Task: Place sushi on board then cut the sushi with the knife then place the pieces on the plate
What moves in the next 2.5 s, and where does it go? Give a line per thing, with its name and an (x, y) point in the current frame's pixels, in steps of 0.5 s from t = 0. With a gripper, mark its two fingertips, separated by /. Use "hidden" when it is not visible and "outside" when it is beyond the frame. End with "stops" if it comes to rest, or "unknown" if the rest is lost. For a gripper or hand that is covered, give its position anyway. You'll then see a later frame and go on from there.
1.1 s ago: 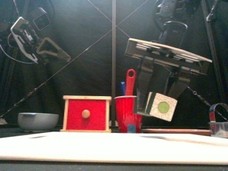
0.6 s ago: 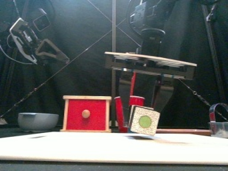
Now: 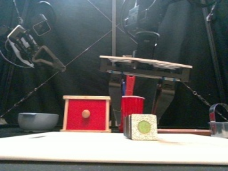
left gripper: (65, 69)/(63, 71) (65, 67)/(63, 69) (65, 65)/(63, 67) (65, 64)/(64, 66) (65, 66)/(64, 68) (63, 70)/(62, 72)
right gripper: (118, 126)/(154, 128) (128, 99)/(155, 103) (139, 69)/(156, 75) (138, 56)/(146, 62) (126, 60)/(129, 64) (120, 73)/(121, 75)

